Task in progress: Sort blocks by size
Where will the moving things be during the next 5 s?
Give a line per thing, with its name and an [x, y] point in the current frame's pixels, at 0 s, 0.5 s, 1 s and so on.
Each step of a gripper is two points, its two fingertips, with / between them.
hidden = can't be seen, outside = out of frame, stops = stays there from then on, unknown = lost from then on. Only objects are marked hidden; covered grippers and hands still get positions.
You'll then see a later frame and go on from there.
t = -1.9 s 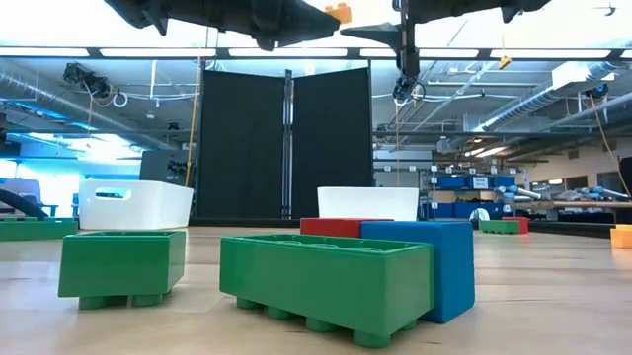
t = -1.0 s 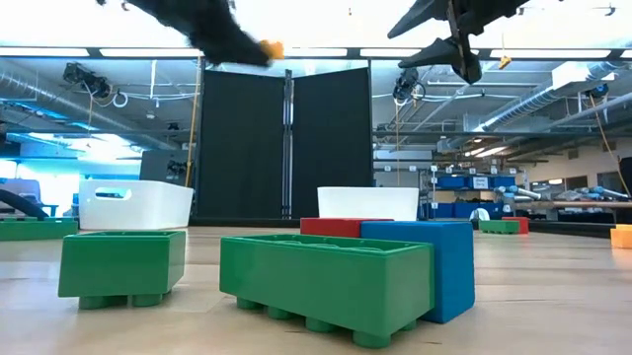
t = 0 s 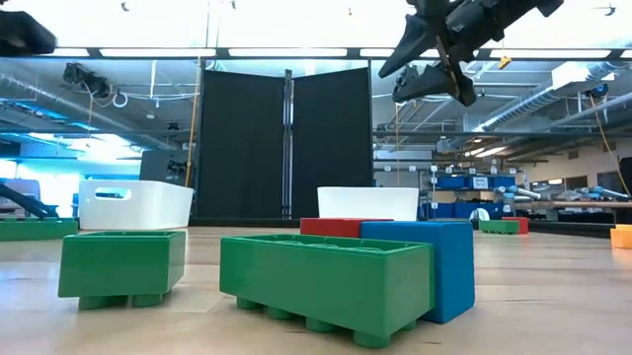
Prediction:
robot's left gripper: outside outside outside outside outside outside outside outside outside outside [176, 82]/[162, 71]
robot's right gripper: [380, 78]/[394, 101] [377, 85]/[391, 107] [377, 84]/[391, 106] [376, 84]/[390, 106] [376, 84]/[390, 106] [376, 83]/[390, 106] [374, 80]/[388, 103] [369, 72]/[383, 96] [367, 68]/[380, 93] [370, 70]/[382, 94] [410, 70]/[420, 83]

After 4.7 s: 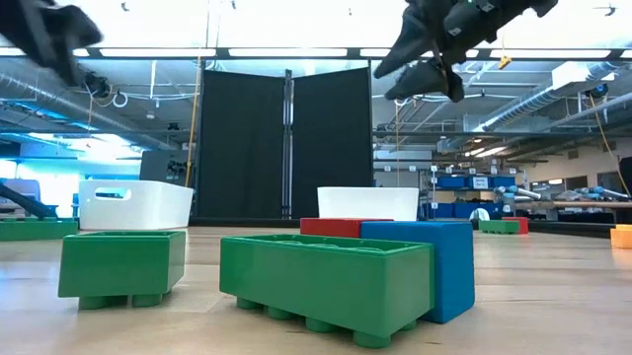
robot's left gripper: [80, 87]/[51, 69] [194, 86]/[184, 80] [207, 104]/[197, 94] [208, 106]/[196, 96] [212, 101]/[201, 88] [220, 90]/[210, 76] [220, 90]/[210, 76] [220, 90]/[210, 76] [223, 85]/[213, 70] [223, 85]/[213, 70] [225, 81]/[216, 66]
robot's right gripper: [376, 77]/[387, 97] [438, 54]/[448, 66] [612, 61]/outside outside outside outside outside outside outside outside outside

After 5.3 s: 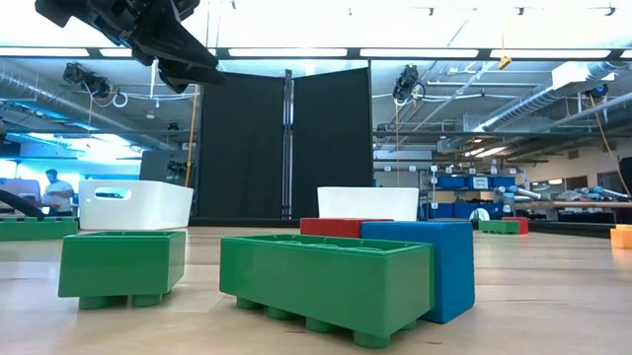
small orange brick: hidden hidden [627, 238] [624, 238] [620, 238] [620, 238] [621, 238] [622, 238] [507, 201] [330, 97] [308, 55]
robot's left gripper: [225, 82]/[216, 65] [225, 82]/[216, 66] [225, 82]/[216, 66] [224, 82]/[216, 67] [224, 83]/[215, 67] [224, 83]/[215, 67] [224, 83]/[215, 67] [225, 82]/[216, 66] [234, 67]/[225, 52] [244, 57]/[240, 52] [266, 36]/[266, 35]
robot's right gripper: outside outside outside outside outside outside outside/[610, 250] outside/[629, 255] [489, 208]/[493, 206] [316, 94]/[324, 105] [285, 22]/[288, 37]

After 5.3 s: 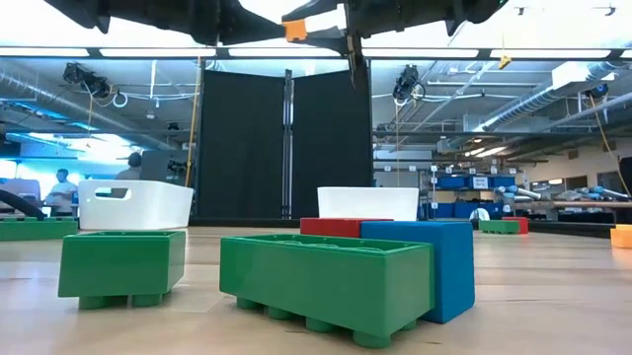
small orange brick: [294, 31] [296, 33] [298, 39] [297, 43] [286, 50] [218, 54] [116, 54] [15, 55] hidden hidden hidden
robot's left gripper: [283, 31]/[285, 31] [302, 30]/[304, 29] [313, 28]/[314, 28] [311, 33]/[313, 33] [306, 41]/[309, 43] [247, 64]/[249, 64] [150, 79]/[155, 71] [16, 84]/[39, 79] outside outside outside
robot's right gripper: [284, 22]/[288, 37] [285, 24]/[288, 39] [286, 31]/[290, 48] [286, 27]/[290, 49] [289, 27]/[294, 59] [353, 64]/[363, 91] [399, 126]/[411, 144] [394, 136]/[405, 154] [395, 136]/[404, 153] [391, 132]/[401, 150] [391, 128]/[402, 148]

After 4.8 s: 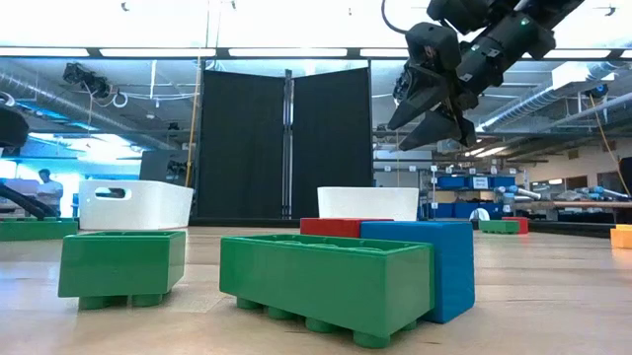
robot's left gripper: outside outside outside outside outside [177, 65]/[173, 60] [225, 82]/[227, 81] [215, 88]/[204, 70] [217, 90]/[208, 77] [218, 90]/[210, 78] [221, 84]/[214, 71]
robot's right gripper: [391, 129]/[401, 149] [388, 125]/[399, 145] [384, 120]/[395, 141] [384, 120]/[395, 141] [384, 120]/[395, 141] [387, 117]/[398, 139] [378, 103]/[392, 126] [390, 83]/[406, 99] [439, 101]/[456, 109] [478, 126]/[495, 128] [466, 129]/[504, 131]

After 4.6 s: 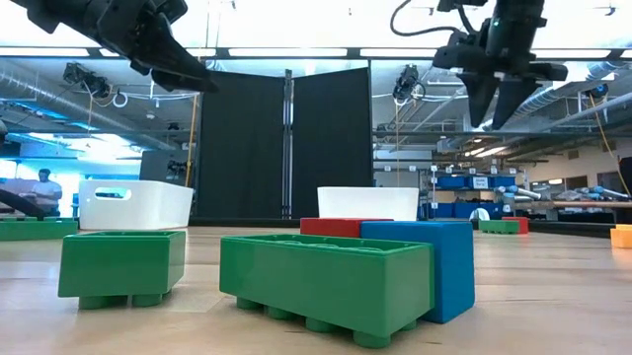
long green brick: [499, 227] [499, 227] [499, 227] [499, 227] [499, 227] [499, 227] [506, 222] [503, 197] [462, 170] [404, 148] [387, 181]
robot's left gripper: [218, 90]/[210, 77] [221, 84]/[214, 71] [221, 84]/[214, 71] [221, 84]/[214, 70] [222, 83]/[215, 69] [227, 72]/[221, 57] stops
robot's right gripper: [477, 127]/[496, 129] [465, 129]/[506, 131] [460, 148]/[496, 147] [473, 204]/[501, 197] [473, 222]/[499, 216] [475, 232]/[496, 228] [491, 232]/[503, 230] [484, 208]/[495, 207] [449, 160]/[460, 163] [383, 136]/[395, 139] [370, 178]/[382, 179]

